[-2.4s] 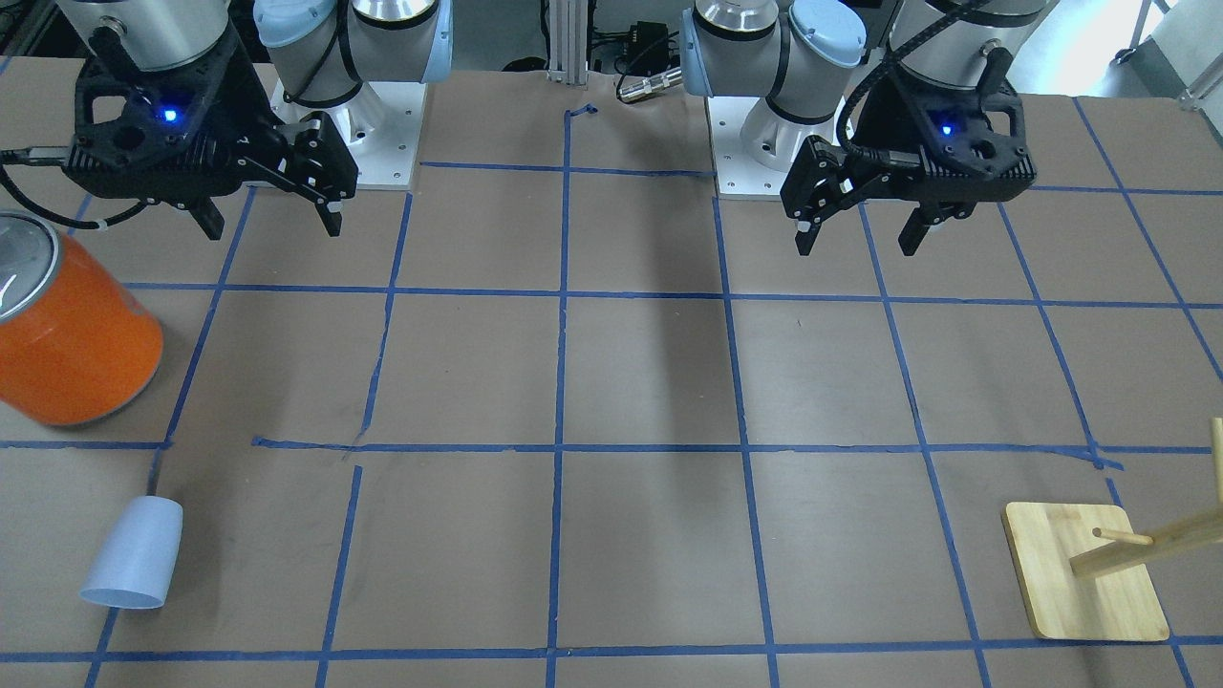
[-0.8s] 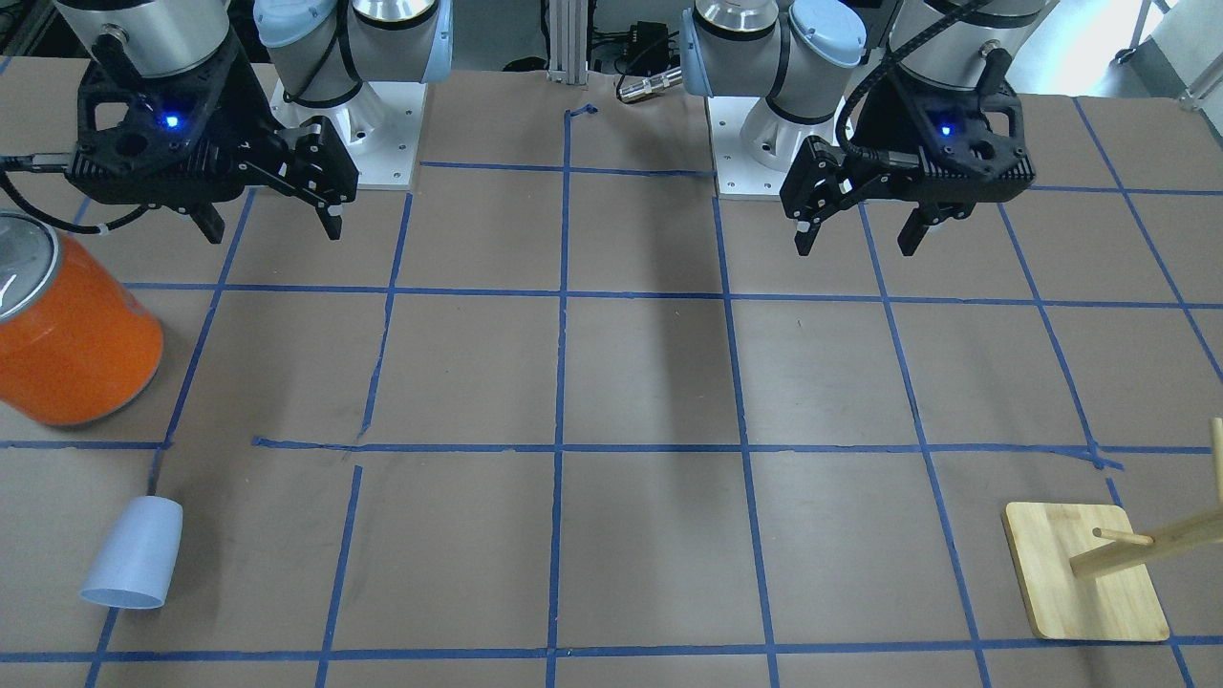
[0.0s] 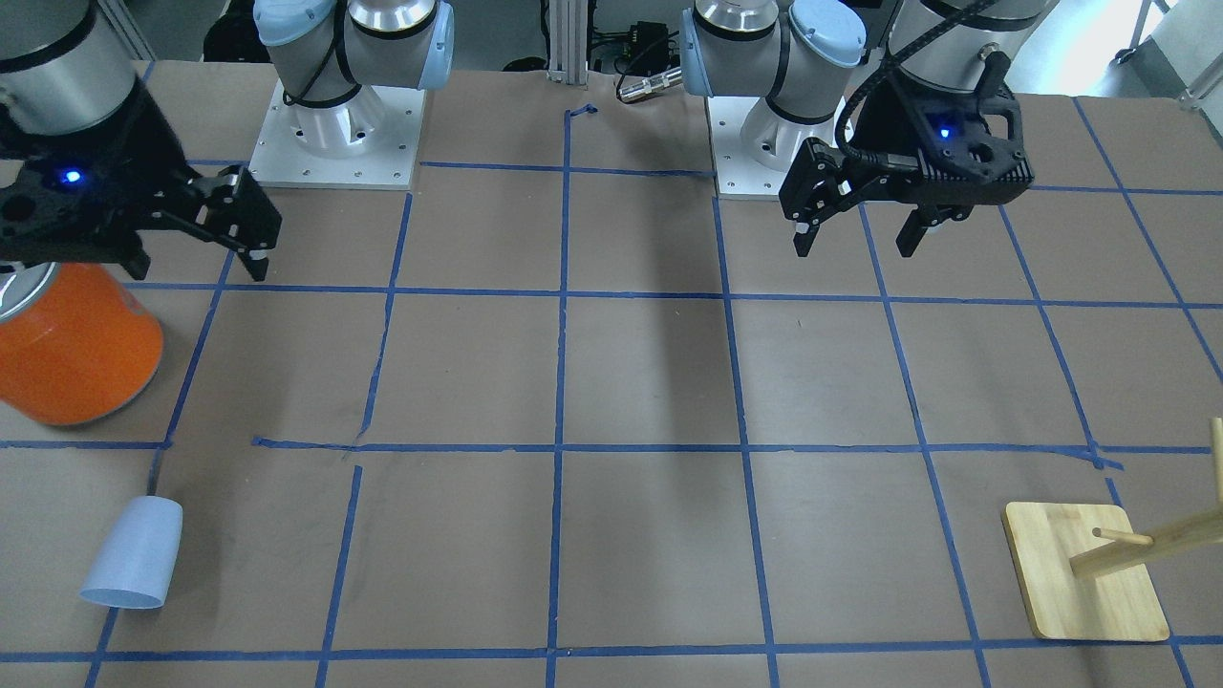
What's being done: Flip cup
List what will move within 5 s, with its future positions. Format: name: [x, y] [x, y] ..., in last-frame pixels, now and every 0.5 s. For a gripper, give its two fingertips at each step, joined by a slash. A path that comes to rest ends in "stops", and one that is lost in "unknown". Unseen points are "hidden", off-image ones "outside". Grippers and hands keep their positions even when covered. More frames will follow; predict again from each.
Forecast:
light blue plastic cup: [136, 552] [136, 552] [136, 552] [136, 552] [158, 551] [217, 547] [276, 543] hidden [557, 490] [589, 483] [594, 474]
robot's right gripper: [262, 272]/[153, 271] [176, 389]/[71, 388] [149, 500]/[56, 501] [168, 556]/[87, 559] [181, 571]/[104, 575] [183, 573]/[115, 577] [302, 554]/[232, 573] [511, 492]/[451, 528] [607, 464]/[571, 517] [613, 450]/[610, 510] [613, 440]/[616, 497]

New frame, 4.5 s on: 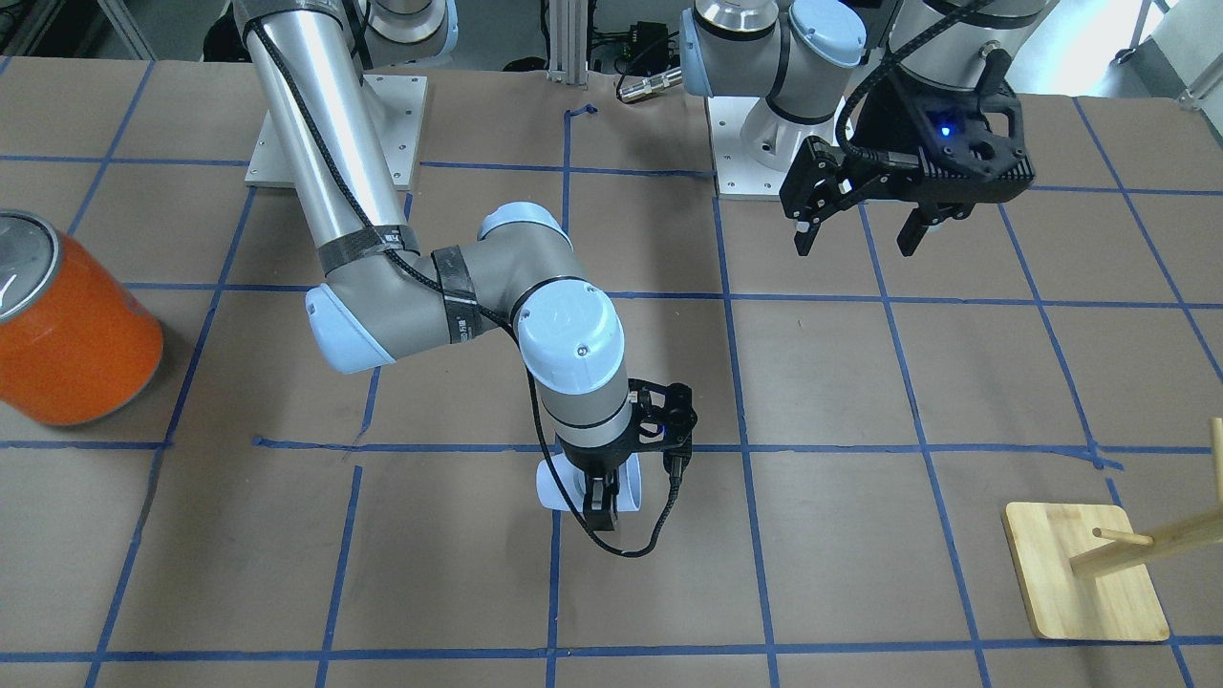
light blue plastic cup: [589, 484] [594, 475] [604, 469] stops
robot's left gripper: [897, 251]/[804, 252] [898, 251]/[804, 251] [897, 251]/[803, 251] [896, 251]/[803, 251] [880, 246]/[790, 244] [823, 286]/[745, 276] [752, 380]/[692, 364] [711, 444]/[661, 428] [681, 461]/[638, 445] [666, 474]/[627, 457] [642, 469]/[608, 453]
robot's right gripper: [613, 450]/[609, 510] [612, 440]/[615, 497] [616, 433]/[619, 492] [609, 420]/[612, 488] [514, 375]/[496, 453] [388, 318]/[333, 396] [367, 277]/[272, 331] [354, 263]/[246, 285] [343, 241]/[237, 250] stops

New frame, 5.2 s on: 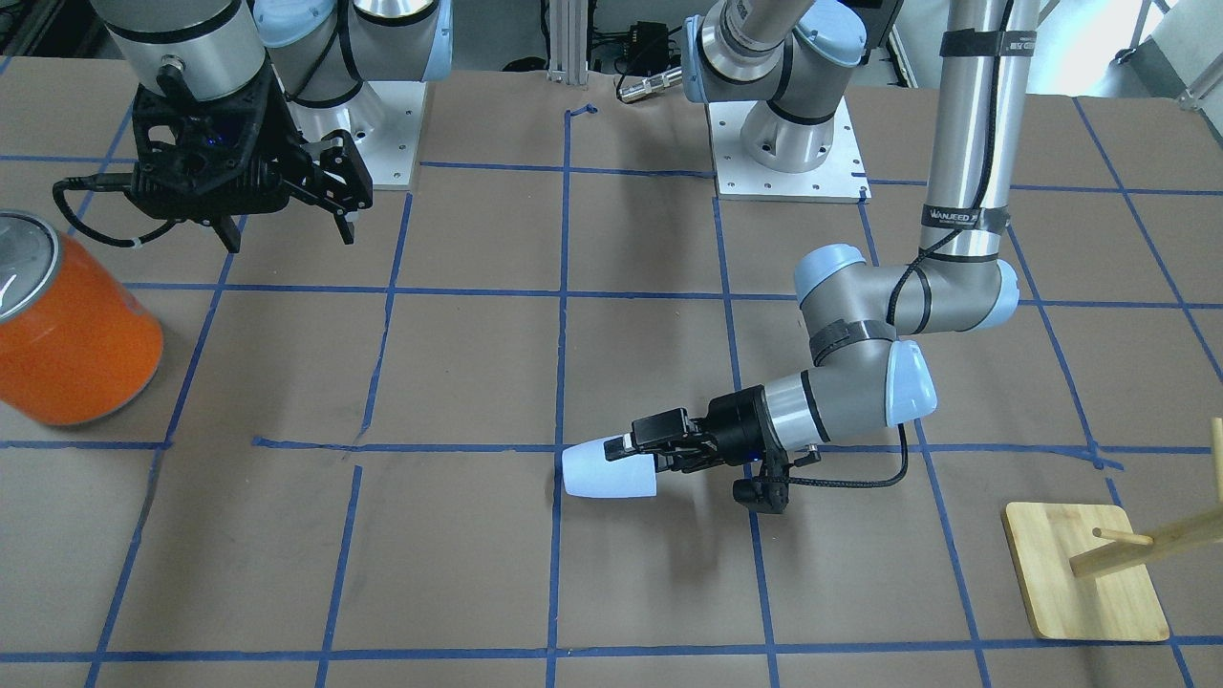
light blue plastic cup: [610, 466] [606, 468] [603, 469] [620, 471] [714, 474] [808, 478] [846, 514] [882, 552] [896, 570] [882, 568] [879, 568]
robot's left gripper: [637, 467]/[605, 452] [617, 465]/[604, 459] [614, 463]/[613, 462] [624, 473]/[623, 473] [683, 493]/[682, 494] [798, 472]/[795, 472] [886, 510]/[883, 510] [894, 548]/[891, 548] [870, 568]/[868, 568] [872, 566]/[861, 564] [906, 524]/[838, 517]

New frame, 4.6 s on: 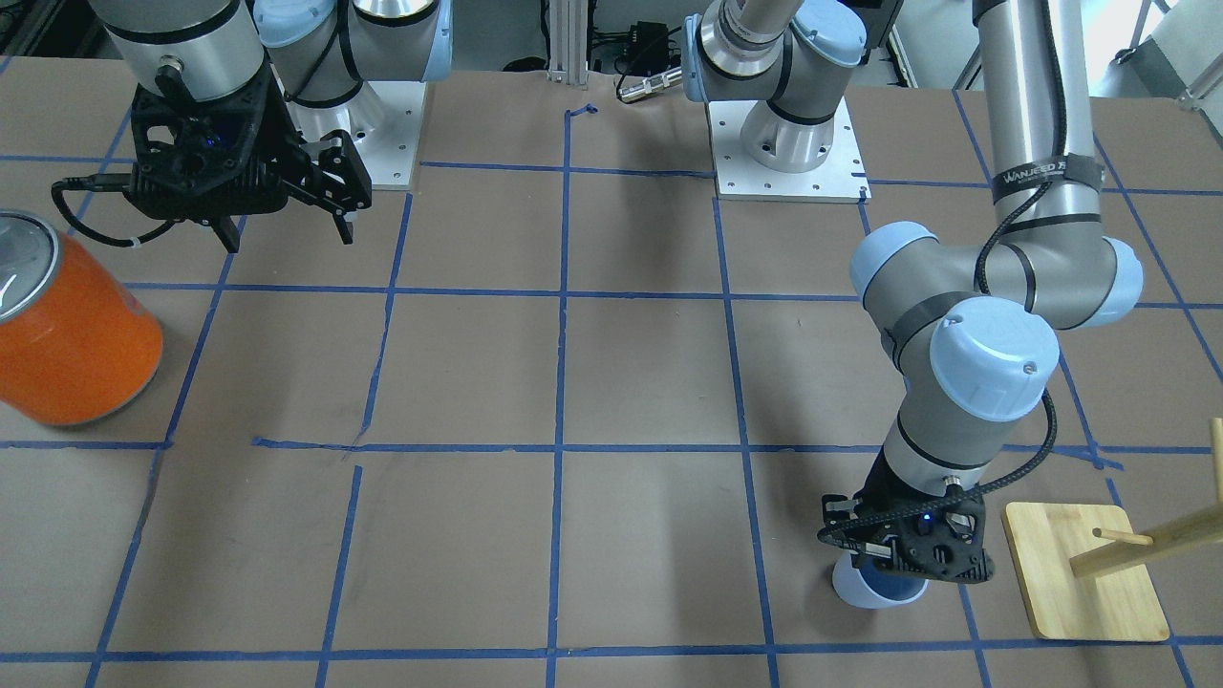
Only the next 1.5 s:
robot's left gripper: [878, 564]/[858, 562] [913, 503]/[835, 495] [915, 354]/[820, 347] [919, 267]/[816, 260]

